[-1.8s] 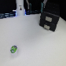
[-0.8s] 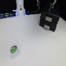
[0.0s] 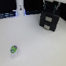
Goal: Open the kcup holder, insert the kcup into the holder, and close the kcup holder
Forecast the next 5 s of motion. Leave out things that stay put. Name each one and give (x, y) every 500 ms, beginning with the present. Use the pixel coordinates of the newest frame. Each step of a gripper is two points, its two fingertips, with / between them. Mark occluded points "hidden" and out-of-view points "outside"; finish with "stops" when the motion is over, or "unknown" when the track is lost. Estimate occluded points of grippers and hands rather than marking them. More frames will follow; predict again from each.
black k-cup holder drawer with silver handle: (49, 18) (49, 18) (49, 18) (49, 18) (49, 18) (49, 18) (49, 20) (48, 22) (48, 23) (48, 25) (48, 25)
robot gripper with teal finger pads: (44, 10)/(54, 13) (46, 14)/(54, 17) (45, 18)/(53, 21) (45, 19)/(52, 22) (46, 19)/(52, 22) (45, 21)/(51, 23) (44, 24)/(51, 27) (43, 27)/(50, 30) (42, 30)/(50, 34) (40, 33)/(49, 38) (38, 33)/(48, 41)

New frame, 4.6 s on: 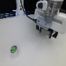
robot gripper with teal finger pads: (40, 33)/(49, 38) (37, 33)/(48, 42) (31, 35)/(39, 47) (24, 37)/(28, 49) (15, 41)/(17, 54) (12, 44)/(13, 57) (12, 45)/(13, 58) (12, 46)/(13, 59) (12, 46)/(13, 59) (13, 47)/(14, 57) (14, 48)/(14, 55)

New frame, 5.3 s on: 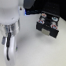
white k-cup with green lid: (14, 51) (15, 51) hidden (28, 28) (37, 19) (46, 13) (52, 12) (54, 12) (54, 12) (52, 14) (51, 16)
robot gripper with teal finger pads: (14, 48)/(14, 55) (14, 47)/(15, 54) (20, 36)/(21, 42) (28, 24)/(31, 30) (36, 15)/(41, 19) (43, 9)/(50, 11) (49, 9)/(56, 10) (51, 8)/(59, 10) (52, 9)/(59, 10) (50, 11)/(56, 13) (49, 12)/(55, 14)

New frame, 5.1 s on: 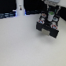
white k-cup with green lid: (51, 16) (49, 15) (49, 16) (49, 17) (49, 18) (49, 20) (48, 21) (48, 22) stops
robot gripper with teal finger pads: (49, 13)/(55, 15) (47, 12)/(53, 14) (47, 13)/(53, 15) (46, 13)/(53, 15) (46, 15)/(52, 17) (46, 17)/(52, 19) (46, 18)/(53, 20) (45, 17)/(55, 20) (45, 15)/(56, 17) (44, 20)/(55, 23) (42, 25)/(54, 28)

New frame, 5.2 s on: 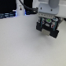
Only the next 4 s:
black k-cup holder drawer with silver handle: (48, 25) (48, 25) (48, 24) (48, 24) (48, 23) (49, 22) (49, 21) (49, 19) (49, 18)
robot gripper with teal finger pads: (41, 27)/(54, 30) (41, 31)/(54, 35) (42, 32)/(53, 34) (42, 33)/(52, 33) (44, 32)/(54, 31) (46, 31)/(55, 29) (48, 28)/(56, 26) (50, 25)/(56, 23) (51, 22)/(57, 20)

